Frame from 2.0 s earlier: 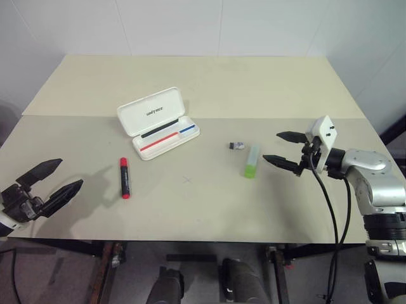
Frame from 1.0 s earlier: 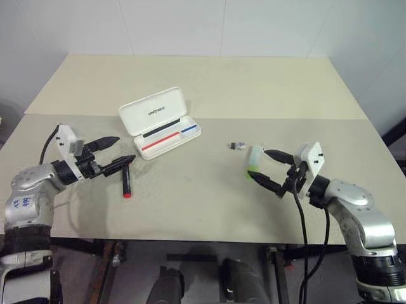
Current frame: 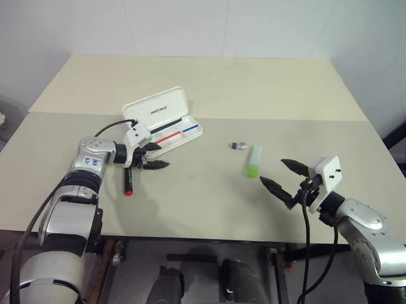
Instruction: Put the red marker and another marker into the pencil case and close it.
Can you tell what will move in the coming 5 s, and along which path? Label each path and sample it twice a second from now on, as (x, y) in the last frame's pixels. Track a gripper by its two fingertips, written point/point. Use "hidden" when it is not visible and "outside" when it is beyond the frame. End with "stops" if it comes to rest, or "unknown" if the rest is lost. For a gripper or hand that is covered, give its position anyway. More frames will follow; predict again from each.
white pencil case: (162, 123) (161, 123) (179, 135) (198, 146) (207, 156) (200, 160) (200, 161) (200, 161) (200, 161) stops
red and black marker: (128, 175) (128, 175) (128, 175) (128, 175) (129, 174) (129, 174) (129, 174) (129, 174) (127, 174) (122, 174) (118, 175)
left gripper: (162, 148)/(169, 164) (160, 149)/(164, 153) (171, 161)/(174, 166) (182, 174)/(184, 178) (186, 184)/(187, 189) (180, 188)/(181, 193) (184, 182)/(180, 203) (188, 170)/(185, 203) (178, 155)/(176, 186) (157, 159)/(146, 177) (136, 163)/(115, 168)
right gripper: (280, 160)/(259, 177) (282, 152)/(260, 170) (289, 157)/(269, 176) (297, 161)/(277, 182) (301, 179)/(284, 204) (302, 183)/(285, 210) (305, 177)/(286, 203) (303, 170)/(286, 197) (296, 163)/(280, 191) (287, 164)/(275, 193) (279, 164)/(269, 194)

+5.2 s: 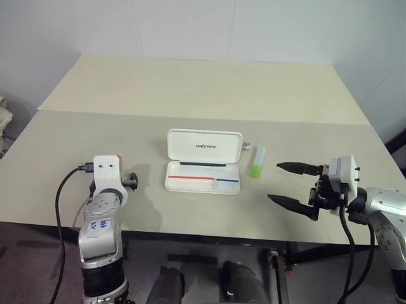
red and black marker: (116, 175) (112, 155) (107, 130) (151, 107) (195, 139) (206, 160) (208, 167) stops
left gripper: (128, 164)/(103, 164) (122, 149)/(105, 148) (115, 127)/(104, 125) (155, 103)/(155, 109) (199, 135)/(200, 144) (211, 156)/(211, 164) (215, 155)/(214, 177) (221, 144)/(220, 177) (213, 124)/(216, 161) (181, 101)/(191, 139) (170, 120)/(177, 159)
right gripper: (276, 165)/(267, 195) (278, 164)/(268, 193) (280, 163)/(269, 191) (286, 164)/(273, 193) (305, 175)/(287, 203) (306, 181)/(286, 208) (304, 179)/(283, 206) (300, 167)/(276, 191) (288, 156)/(262, 172) (271, 154)/(245, 160) (270, 155)/(243, 160)

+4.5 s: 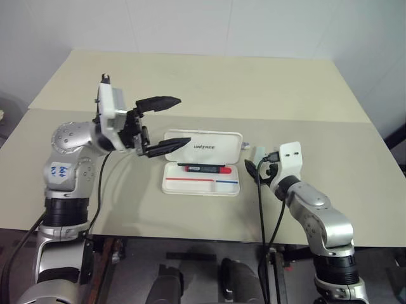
green highlighter: (258, 163) (256, 162) (254, 161) (251, 158) (257, 139) (264, 110) (237, 133) (202, 178) (188, 182) (183, 181) (182, 184)
left gripper: (181, 101)/(191, 139) (170, 120)/(177, 159) (164, 131)/(169, 171) (166, 128)/(171, 169) (165, 128)/(171, 169) (158, 130)/(165, 170) (139, 138)/(150, 176) (124, 151)/(135, 189) (115, 157)/(126, 194) (104, 161)/(116, 198) (102, 160)/(114, 197)
right gripper: (271, 154)/(245, 160) (270, 155)/(243, 160) (265, 157)/(244, 162) (257, 159)/(246, 163) (264, 141)/(254, 145) (273, 114)/(261, 120) (247, 133)/(238, 145) (209, 172)/(207, 187) (194, 175)/(192, 189) (188, 175)/(186, 188) (186, 174)/(187, 197)

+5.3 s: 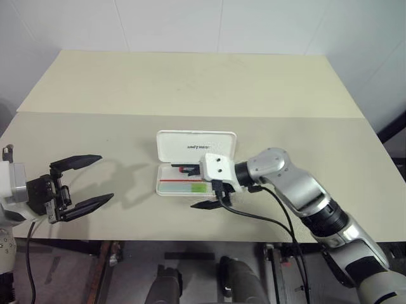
white pencil case: (196, 163) (198, 163) (195, 163) (193, 163) (185, 163) (177, 162) (186, 161) (192, 160) (193, 160) (189, 162) (186, 163)
red and black marker: (202, 170) (204, 170) (202, 169) (200, 169) (193, 168) (185, 168) (193, 167) (199, 167) (200, 167) (196, 168) (193, 169)
green highlighter: (183, 187) (184, 187) (181, 187) (180, 187) (173, 186) (166, 186) (174, 184) (179, 184) (180, 184) (176, 187) (174, 189)
left gripper: (102, 157)/(114, 194) (118, 137)/(129, 179) (121, 116)/(133, 157) (117, 110)/(129, 147) (114, 107)/(126, 143) (112, 106)/(126, 143) (109, 108)/(123, 144) (110, 107)/(124, 143) (111, 107)/(125, 144) (111, 112)/(127, 147) (110, 115)/(127, 150)
right gripper: (187, 174)/(190, 206) (225, 148)/(222, 179) (265, 135)/(248, 156) (247, 141)/(230, 158) (237, 139)/(221, 155) (225, 135)/(211, 150) (238, 131)/(222, 141) (250, 129)/(230, 136) (254, 126)/(233, 136) (251, 126)/(232, 137) (245, 130)/(228, 146)

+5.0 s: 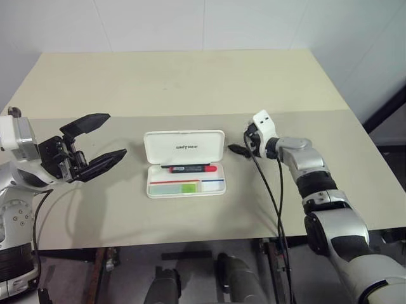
white pencil case: (186, 163) (181, 163) (171, 161) (176, 159) (181, 159) (176, 160) (168, 162) (167, 162) (160, 164) stops
red and black marker: (193, 169) (189, 168) (180, 166) (184, 164) (189, 164) (185, 164) (177, 166) (176, 166) (171, 167) stops
green highlighter: (174, 189) (170, 188) (162, 186) (167, 184) (173, 183) (168, 185) (160, 187) (159, 187) (154, 189) stops
small eraser: hidden hidden (204, 141) (209, 138) (218, 135) (214, 135) (205, 134) (204, 134) (198, 134) stops
left gripper: (110, 115)/(127, 150) (109, 114)/(126, 149) (109, 114)/(126, 149) (108, 113)/(125, 149) (108, 110)/(124, 147) (111, 103)/(125, 141) (111, 95)/(123, 133) (101, 97)/(112, 127) (93, 91)/(104, 122) (91, 93)/(103, 124) (88, 104)/(103, 136)
right gripper: (245, 130)/(228, 146) (225, 144)/(213, 160) (216, 142)/(203, 156) (226, 131)/(211, 143) (246, 127)/(228, 136) (242, 129)/(224, 140) (222, 135)/(207, 148) (219, 135)/(204, 149) (210, 135)/(196, 150) (203, 137)/(190, 151) (204, 136)/(191, 151)

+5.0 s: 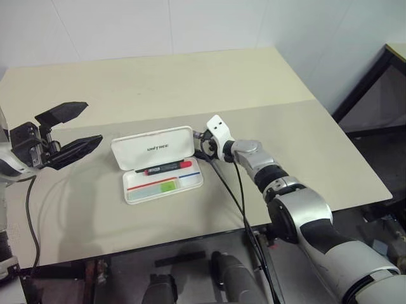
white pencil case: (158, 165) (175, 161) (178, 160) (171, 162) (164, 164) (160, 164) (158, 164) stops
red and black marker: (168, 168) (184, 165) (187, 165) (181, 166) (173, 167) (170, 167) (168, 167) stops
green highlighter: (152, 190) (167, 186) (170, 185) (164, 187) (157, 189) stops
small eraser: (196, 134) (213, 134) (217, 135) (211, 135) (203, 135) (199, 134) (196, 134) (195, 134) (194, 134) (197, 124) (204, 107)
left gripper: (88, 104)/(103, 136) (96, 125)/(114, 158) (108, 132)/(130, 165) (108, 134)/(131, 167) (109, 133)/(132, 167) (109, 133)/(133, 167) (101, 128)/(126, 162) (79, 116)/(108, 150) (58, 103)/(90, 137) (65, 102)/(94, 137) (85, 107)/(107, 143)
right gripper: (204, 136)/(191, 151) (222, 133)/(209, 146) (246, 127)/(230, 139) (239, 132)/(223, 146) (220, 136)/(205, 149) (206, 136)/(193, 149) (201, 135)/(189, 148) (198, 133)/(189, 143) (195, 132)/(189, 138) (200, 122)/(194, 127) (207, 105)/(202, 111)

